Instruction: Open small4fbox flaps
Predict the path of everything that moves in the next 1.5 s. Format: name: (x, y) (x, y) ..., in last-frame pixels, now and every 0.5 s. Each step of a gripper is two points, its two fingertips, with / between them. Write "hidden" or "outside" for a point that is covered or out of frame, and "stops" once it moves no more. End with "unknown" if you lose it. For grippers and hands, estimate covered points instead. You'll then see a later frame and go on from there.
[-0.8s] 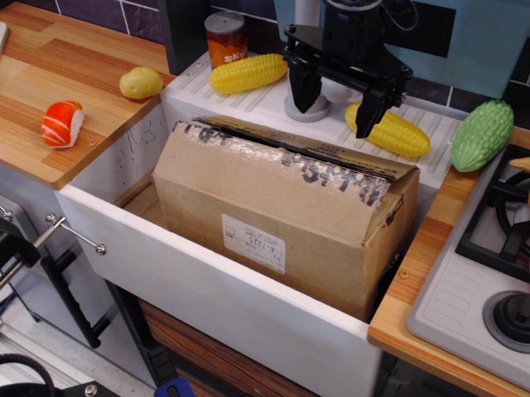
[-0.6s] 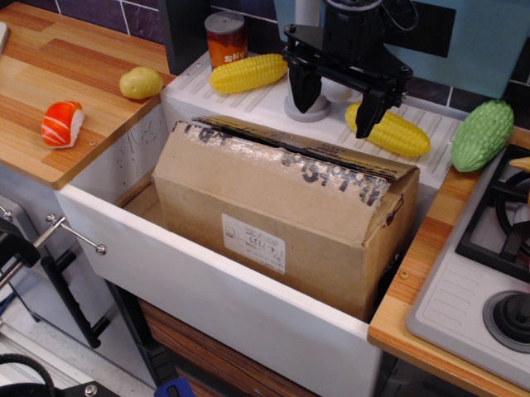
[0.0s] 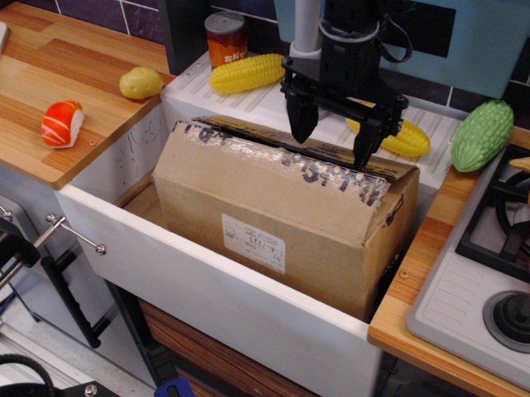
cardboard box flap: (269, 180) (264, 179) (253, 189) (240, 215)
black robot gripper: (301, 143)/(359, 168) (293, 156)/(354, 180) (278, 183)/(347, 210) (271, 237)/(347, 263)

